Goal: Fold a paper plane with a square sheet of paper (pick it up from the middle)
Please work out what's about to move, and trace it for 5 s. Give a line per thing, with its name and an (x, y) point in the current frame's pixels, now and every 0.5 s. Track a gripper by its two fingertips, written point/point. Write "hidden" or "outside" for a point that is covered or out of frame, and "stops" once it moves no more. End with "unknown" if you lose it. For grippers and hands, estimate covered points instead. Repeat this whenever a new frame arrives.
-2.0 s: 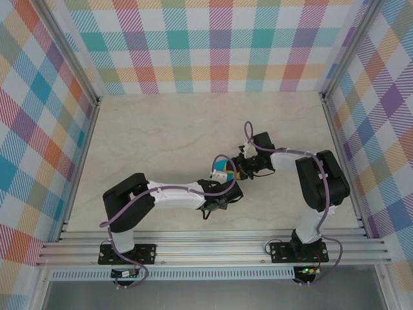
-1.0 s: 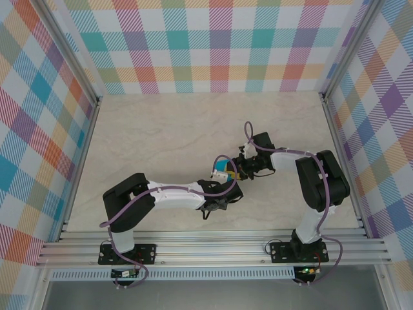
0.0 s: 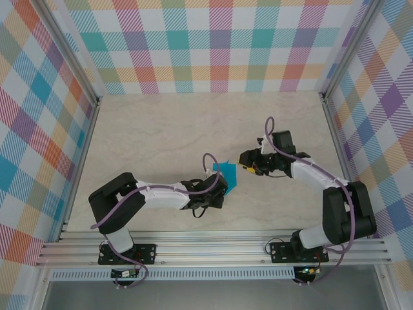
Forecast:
robot's right gripper: (238, 162)/(243, 166) (231, 175)/(233, 176) (219, 178)/(221, 179) (218, 177)/(219, 178) (218, 176)/(219, 177) (218, 177)/(219, 178) (219, 178)/(221, 179) (222, 177)/(224, 179) (223, 177)/(225, 179) (226, 182)/(228, 183) (221, 177)/(223, 179)

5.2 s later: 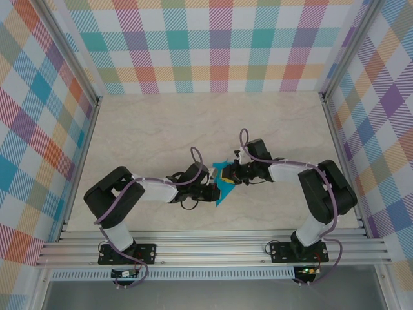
robot's left gripper: (219, 195)/(219, 195) (217, 195)/(218, 195) (213, 195)/(217, 195) (212, 194)/(217, 195) (201, 188)/(208, 188) (200, 188)/(207, 188) (202, 190)/(209, 190) (213, 193)/(222, 195) (210, 194)/(218, 196) stops

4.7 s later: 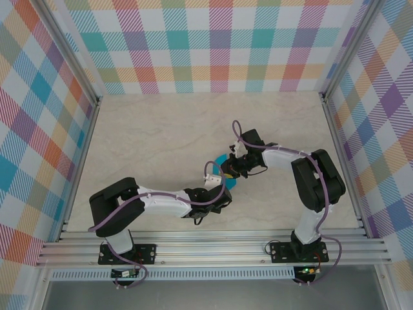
robot's left gripper: (210, 196)/(217, 198) (211, 196)/(216, 197) (214, 197)/(215, 197) (218, 198)/(218, 198) (216, 197)/(216, 197) stops
robot's right gripper: (219, 174)/(220, 174) (219, 174)/(220, 174) (219, 174)/(221, 175) (223, 167)/(232, 172) (227, 176)/(228, 177) (219, 177)/(220, 178) stops

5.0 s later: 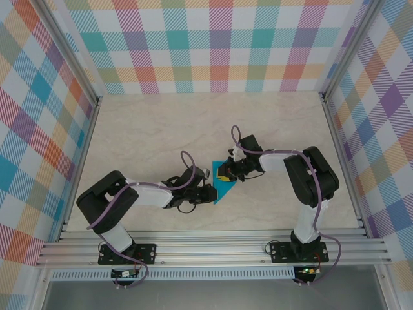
robot's left gripper: (214, 195)/(216, 195) (213, 194)/(216, 193) (214, 193)/(215, 193) (213, 193)/(214, 193) (213, 193)/(214, 193) (213, 193)/(214, 193) (211, 189)/(213, 189) (220, 190)/(221, 189) (218, 194)/(220, 193) (218, 199)/(219, 198) (217, 191)/(219, 190)

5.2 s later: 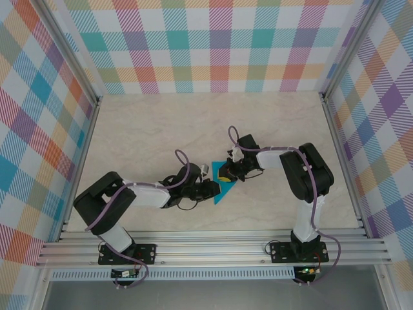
robot's left gripper: (218, 191)/(220, 190) (219, 193)/(222, 191) (220, 196)/(222, 195) (218, 202)/(221, 200) (220, 207)/(223, 206) (216, 192)/(218, 192) stops

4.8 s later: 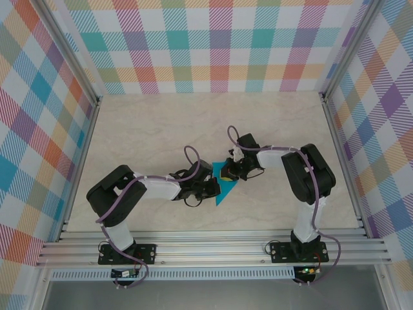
robot's left gripper: (218, 192)/(218, 192) (218, 191)/(218, 191) (216, 192)/(216, 192) (214, 192)/(214, 192) (214, 192)/(214, 192) (214, 193)/(214, 193) (214, 193)/(214, 193) (213, 193)/(213, 193) (209, 186)/(210, 186) (221, 184)/(221, 184) (217, 189)/(217, 189)
robot's right gripper: (221, 177)/(221, 178) (224, 167)/(225, 168) (232, 155)/(232, 156) (221, 167)/(221, 167) (221, 175)/(221, 175) (230, 157)/(230, 157) (220, 164)/(221, 164) (220, 179)/(220, 179) stops

